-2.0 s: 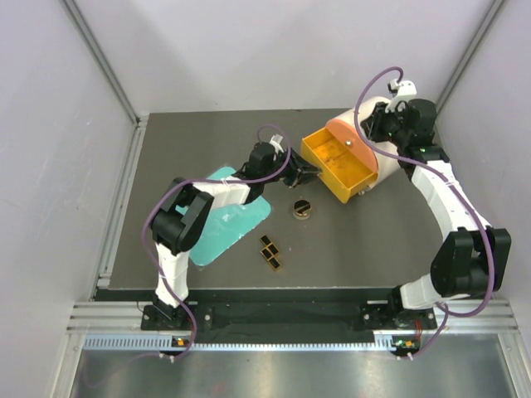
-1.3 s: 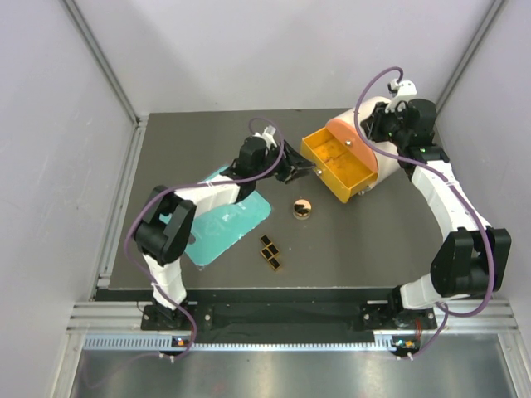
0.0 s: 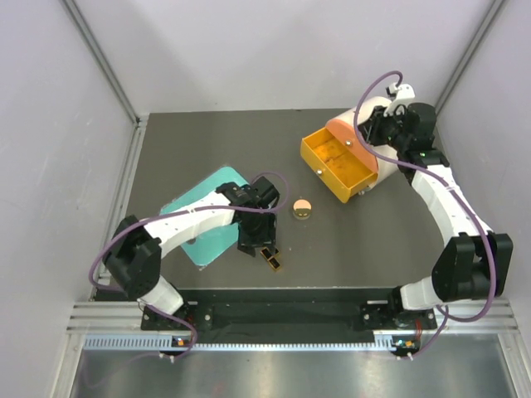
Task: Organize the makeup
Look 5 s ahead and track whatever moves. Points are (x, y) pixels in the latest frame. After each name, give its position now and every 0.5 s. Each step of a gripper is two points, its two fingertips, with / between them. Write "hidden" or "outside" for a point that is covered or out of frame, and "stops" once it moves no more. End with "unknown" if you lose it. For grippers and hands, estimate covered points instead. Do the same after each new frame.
black and gold lipstick: (271, 260) (271, 260) (271, 260) (267, 253) (263, 244) (299, 188) (338, 162) (349, 163) (348, 172) stops
robot's left gripper: (255, 255)/(273, 254) (266, 268)/(284, 267) (260, 272)/(277, 271) (249, 268)/(265, 265) (260, 251)/(265, 250) (294, 182)/(301, 181) (338, 169)/(343, 167) (347, 164)/(353, 163) (341, 170)/(359, 166) (309, 160)/(331, 156) (259, 238)/(282, 237)

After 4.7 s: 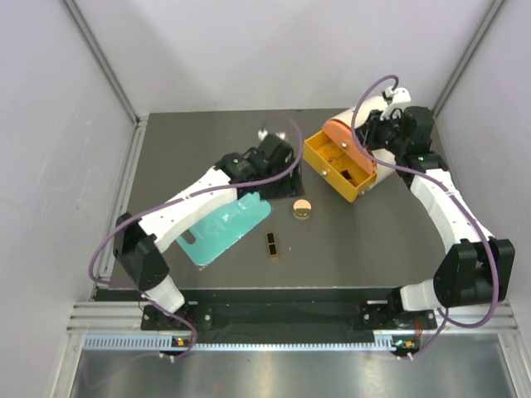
black and gold lipstick: (272, 245) (272, 245) (273, 243) (294, 199) (320, 158) (329, 151) (332, 154) (337, 160) (339, 163) (339, 163) hidden
robot's left gripper: (281, 197)/(304, 195) (258, 246)/(280, 245) (271, 249)/(273, 249) (287, 212)/(293, 211) (317, 160)/(322, 158) (328, 153)/(333, 150) (330, 156)/(336, 152) (326, 153)/(334, 148) (316, 155)/(316, 155) (317, 174)/(317, 174) (329, 166)/(329, 166)

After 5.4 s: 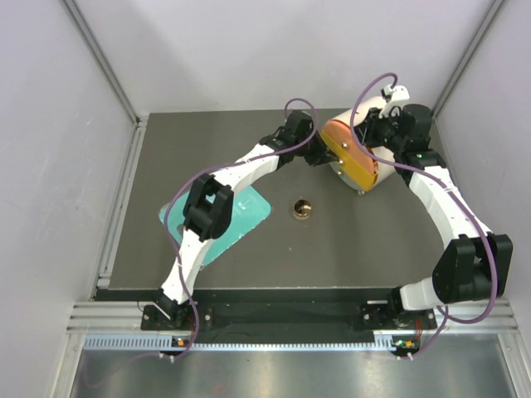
robot's left gripper: (338, 158)/(338, 158) (337, 162)/(337, 162) (348, 146)/(348, 146) (361, 134)/(361, 134) (343, 140)/(343, 140) (338, 148)/(338, 148) (336, 158)/(336, 158) (331, 162)/(331, 162) (333, 168)/(333, 168) (341, 162)/(341, 162) (325, 173)/(332, 166)
robot's right gripper: (353, 131)/(357, 131) (356, 130)/(360, 130) (368, 139)/(373, 139) (376, 142)/(381, 143) (376, 164)/(381, 165) (378, 153)/(383, 154) (381, 143)/(381, 143) (381, 120)/(381, 120) stops

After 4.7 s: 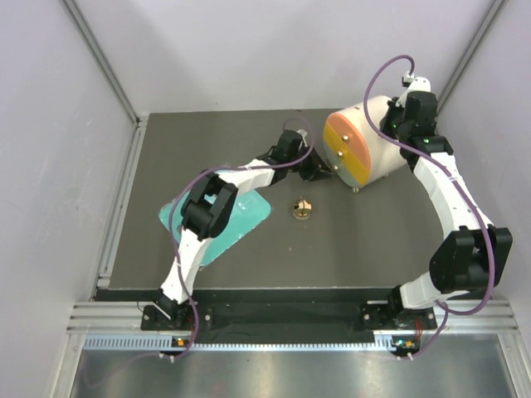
grey-green drawer: (342, 167) (342, 167) (342, 167) (342, 167) (342, 167) (341, 167) (337, 167) (333, 167) stops
robot's left gripper: (331, 174)/(333, 172) (330, 168)/(336, 160) (329, 174)/(335, 166) (331, 172)/(336, 166) (334, 170)/(337, 166) (335, 169)/(337, 166) (325, 172)/(327, 169) (317, 175)/(320, 172) (314, 178)/(316, 175) (301, 189)/(313, 180) (293, 180)/(313, 179)

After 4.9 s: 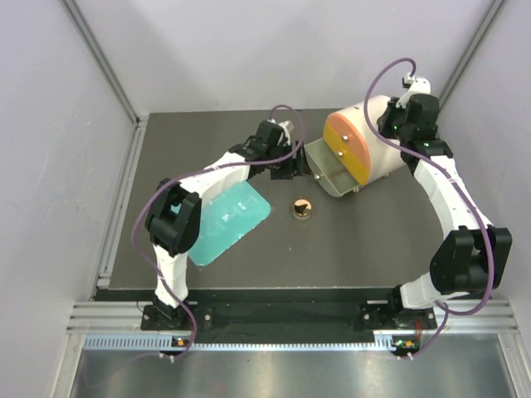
round gold-lidded jar: (302, 209) (302, 209) (302, 209) (301, 196) (304, 180) (327, 158) (333, 165) (337, 173) (339, 172) (340, 168) (341, 167)
robot's left gripper: (293, 178)/(312, 175) (292, 204)/(313, 213) (290, 205)/(309, 214) (294, 205)/(308, 212) (295, 171)/(311, 178) (319, 157)/(335, 162) (325, 161)/(341, 164) (327, 169)/(343, 172) (330, 171)/(345, 174) (329, 170)/(347, 173) (320, 168)/(334, 170)

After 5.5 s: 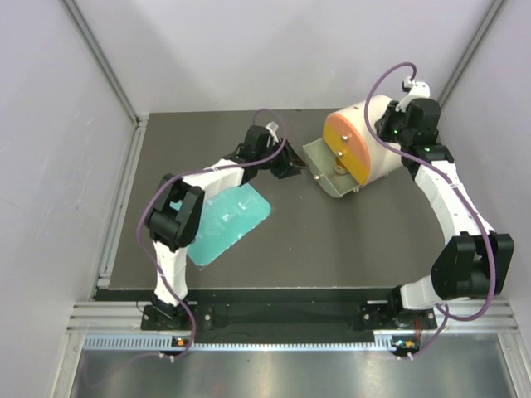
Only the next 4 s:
grey-green drawer: (331, 168) (331, 168) (335, 167) (337, 167) (338, 167) (338, 167) (341, 166) stops
robot's left gripper: (301, 171)/(307, 166) (311, 173)/(315, 169) (324, 168)/(327, 164) (331, 165)/(335, 160) (328, 171)/(330, 168) (326, 169)/(326, 169) (335, 164)/(336, 163) (336, 170)/(338, 166) (297, 162)/(312, 147)

